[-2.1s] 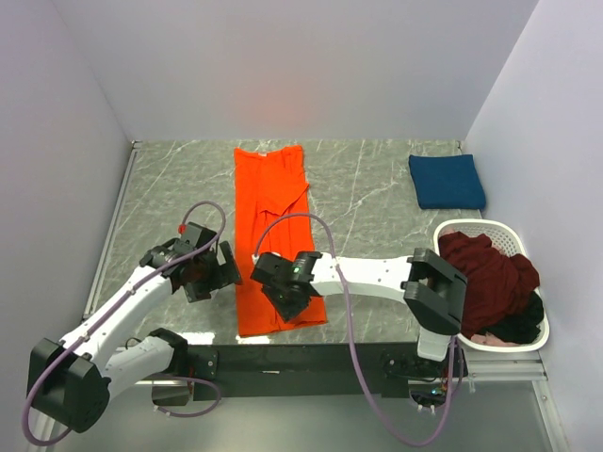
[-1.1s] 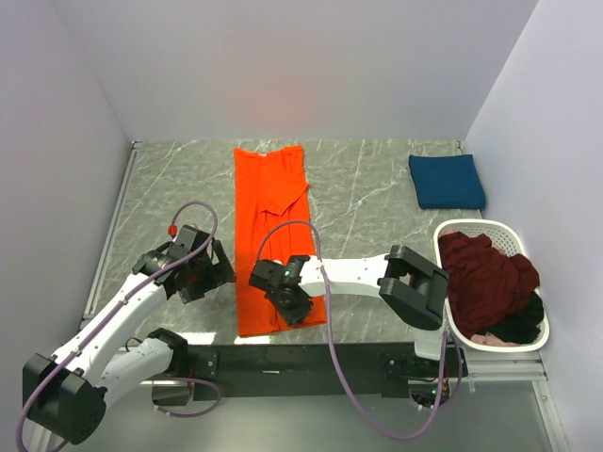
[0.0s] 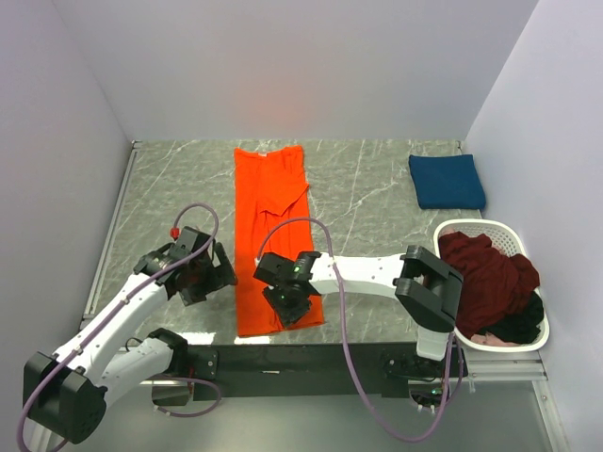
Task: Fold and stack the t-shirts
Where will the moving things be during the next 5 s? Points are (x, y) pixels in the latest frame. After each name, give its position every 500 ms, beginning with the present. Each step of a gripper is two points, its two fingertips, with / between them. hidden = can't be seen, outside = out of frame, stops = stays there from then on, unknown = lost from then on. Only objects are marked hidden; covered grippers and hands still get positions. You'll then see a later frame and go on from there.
orange t-shirt: (275, 242) (275, 242) (275, 242) (275, 242) (275, 242) (275, 243) (274, 245) (272, 223) (271, 218) stops
robot's left gripper: (206, 297)/(236, 282) (213, 312)/(242, 298) (222, 321)/(246, 311) (224, 326)/(249, 318) (230, 329)/(247, 324) (239, 335)/(247, 333) (252, 334)/(252, 334) (242, 259)/(242, 259) (238, 239)/(238, 239) (236, 231)/(239, 230) (222, 218)/(238, 210)
robot's right gripper: (284, 328)/(292, 323) (302, 316)/(314, 311) (314, 316)/(326, 316) (316, 321)/(319, 321) (318, 321)/(318, 321) (318, 321)/(318, 321) (325, 319)/(325, 319) (309, 239)/(309, 239) (307, 223)/(307, 223) (308, 221)/(308, 221) (308, 210)/(314, 210)

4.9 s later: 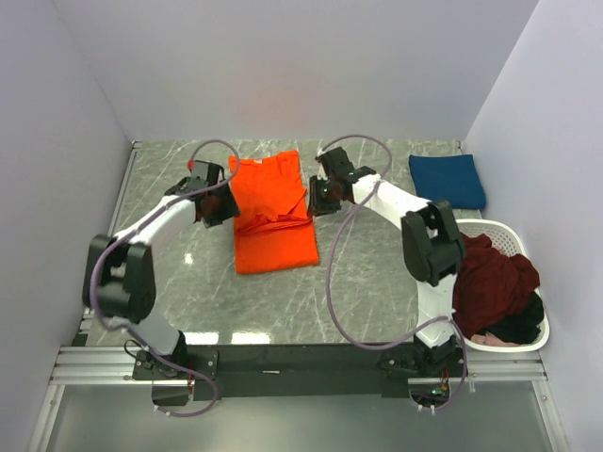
robot's left gripper: (223, 221)/(239, 214) (247, 251)/(249, 250) (246, 266)/(248, 265) (226, 251)/(231, 248) (240, 233)/(241, 233) (232, 215)/(233, 213) (243, 219)/(246, 216) (245, 270)/(246, 269) (219, 262)/(224, 258) (203, 258)/(222, 245) (221, 263)/(241, 253)
robot's right gripper: (308, 214)/(314, 214) (287, 220)/(287, 220) (281, 209)/(282, 209) (287, 207)/(292, 207) (288, 219)/(292, 220) (300, 205)/(304, 207) (300, 225)/(304, 227) (307, 256)/(310, 259) (286, 254)/(289, 255) (260, 264)/(264, 266) (298, 241)/(302, 243)

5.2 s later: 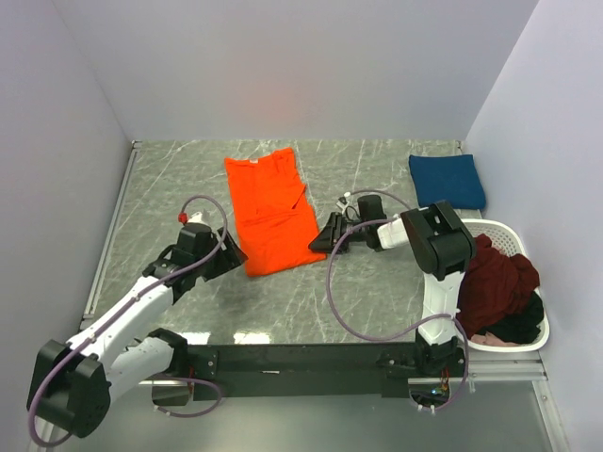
orange t-shirt: (272, 213) (272, 213) (272, 213) (272, 213) (272, 213) (272, 213) (272, 214) (272, 215) (280, 247) (287, 278) (287, 264)
robot's left gripper: (225, 266)/(246, 257) (233, 275)/(249, 267) (240, 270)/(252, 265) (242, 272)/(253, 268) (248, 272)/(250, 271) (249, 272)/(249, 272) (248, 273)/(248, 273) (248, 274)/(248, 274) (252, 300)/(252, 300) (255, 346)/(255, 346) (248, 300)/(248, 300)
robot's right gripper: (309, 247)/(311, 250) (319, 242)/(324, 244) (329, 256)/(341, 257) (323, 256)/(337, 255) (318, 258)/(332, 256) (316, 257)/(329, 255) (318, 257)/(327, 256) (320, 257)/(323, 257) (327, 280)/(327, 280) (349, 326)/(349, 326) (342, 280)/(342, 280)

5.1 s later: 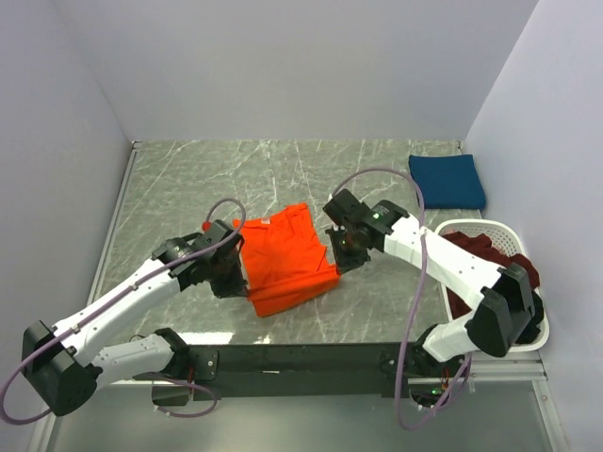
orange t-shirt: (286, 260) (283, 252) (280, 246) (278, 238) (280, 245) (283, 268) (284, 283) (285, 277) (286, 271) stops
robot's left gripper: (247, 293)/(247, 293) (236, 264)/(236, 264) (228, 238)/(228, 238) (233, 224)/(233, 224) (236, 232)/(236, 232) (237, 258)/(237, 258) (236, 260)/(236, 260) (242, 252)/(242, 252) (240, 249)/(240, 249) (229, 251)/(242, 244) (248, 256)/(257, 254)
robot's right gripper: (340, 271)/(340, 271) (326, 236)/(326, 236) (315, 218)/(315, 218) (313, 210)/(313, 210) (312, 222)/(312, 222) (317, 253)/(317, 253) (323, 266)/(323, 266) (327, 264)/(327, 264) (325, 251)/(325, 251) (323, 243)/(330, 243) (307, 251)/(312, 250)

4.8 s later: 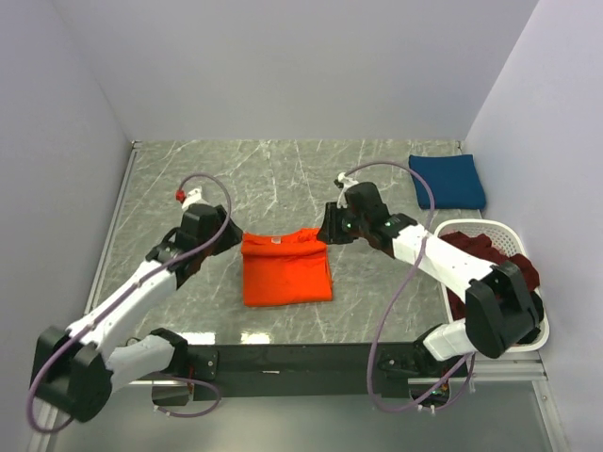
orange t-shirt: (286, 268) (286, 268) (286, 267) (287, 262) (287, 261) (287, 260) (286, 258) (285, 256) (285, 257) (285, 256) (290, 256)
robot's left gripper: (227, 239)/(242, 232) (262, 264)/(263, 264) (269, 237)/(269, 237) (268, 231)/(268, 231) (250, 218)/(255, 215) (255, 230)/(256, 229) (248, 231)/(251, 229) (253, 231)/(262, 226) (255, 286)/(255, 286) (246, 282)/(246, 282) (242, 285)/(242, 285)
robot's right gripper: (317, 237)/(324, 237) (296, 262)/(300, 260) (294, 238)/(297, 238) (301, 228)/(303, 231) (309, 218)/(311, 221) (306, 227)/(308, 229) (312, 227)/(314, 229) (291, 246)/(293, 246) (284, 290)/(285, 291) (300, 279)/(301, 279) (314, 286)/(314, 286)

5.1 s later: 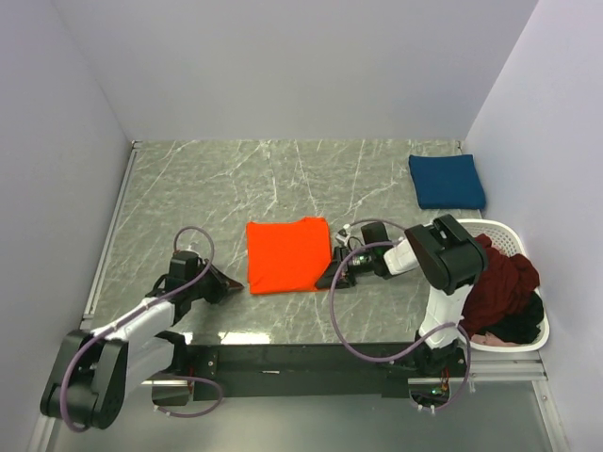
orange t-shirt: (290, 256) (290, 256) (290, 256) (290, 256) (290, 256) (288, 255) (288, 255) (288, 255) (290, 256) (306, 244) (350, 219)
robot's left gripper: (241, 285)/(241, 285) (237, 248)/(253, 242) (311, 255)/(330, 263) (327, 283)/(339, 294) (329, 283)/(335, 288) (326, 281)/(326, 281) (326, 274)/(326, 274) (327, 273)/(327, 273) (325, 275)/(329, 277) (305, 250)/(326, 260) (220, 215)/(250, 213)
robot's right gripper: (315, 285)/(316, 286) (341, 247)/(352, 249) (373, 241)/(401, 250) (387, 254)/(414, 267) (383, 256)/(409, 268) (368, 253)/(390, 266) (346, 252)/(361, 268) (310, 255)/(321, 269) (317, 263)/(317, 263) (335, 247)/(335, 247) (375, 214)/(375, 214)

